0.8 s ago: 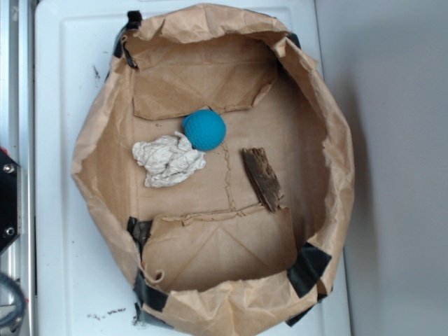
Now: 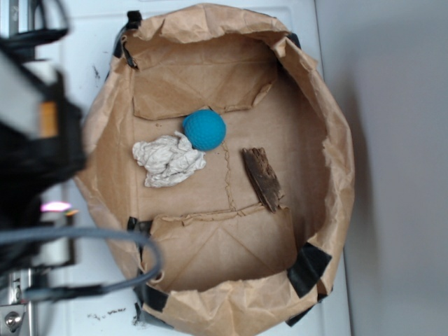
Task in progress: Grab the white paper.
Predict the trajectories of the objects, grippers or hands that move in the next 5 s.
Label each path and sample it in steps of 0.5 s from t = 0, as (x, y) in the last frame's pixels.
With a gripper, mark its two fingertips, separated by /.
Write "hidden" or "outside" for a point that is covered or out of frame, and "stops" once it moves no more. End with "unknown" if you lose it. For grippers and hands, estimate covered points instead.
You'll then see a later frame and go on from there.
crumpled white paper: (169, 160) (169, 160) (169, 160) (171, 162) (174, 163) (179, 166) (174, 165) (169, 163) (169, 163) (175, 163) (184, 158)
blue dimpled ball: (204, 129) (204, 129) (204, 129) (205, 130) (205, 130) (207, 131) (204, 130) (202, 129) (202, 129) (216, 129) (232, 128)
robot's right gripper: (62, 128)/(59, 231) (125, 113)/(126, 207) (134, 109)/(136, 196) (144, 106)/(145, 174) (162, 104)/(169, 165) (182, 117)/(191, 174) (159, 128)/(165, 187) (151, 116)/(160, 178) (152, 142)/(160, 202) (154, 143)/(163, 198) (152, 155)/(156, 183)

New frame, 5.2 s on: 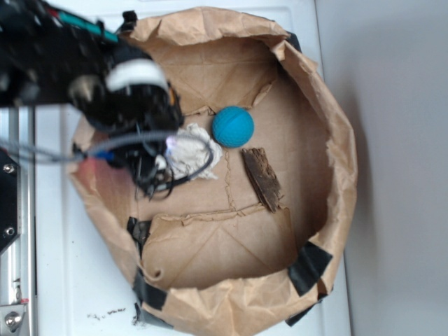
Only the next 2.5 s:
crumpled white paper: (188, 153) (187, 138) (189, 141) (192, 144) (194, 146) (197, 148)
robot's right gripper: (155, 146)/(159, 167) (170, 122)/(175, 140) (175, 110)/(185, 147) (176, 119)/(191, 179) (182, 137)/(194, 193) (189, 142)/(200, 188)

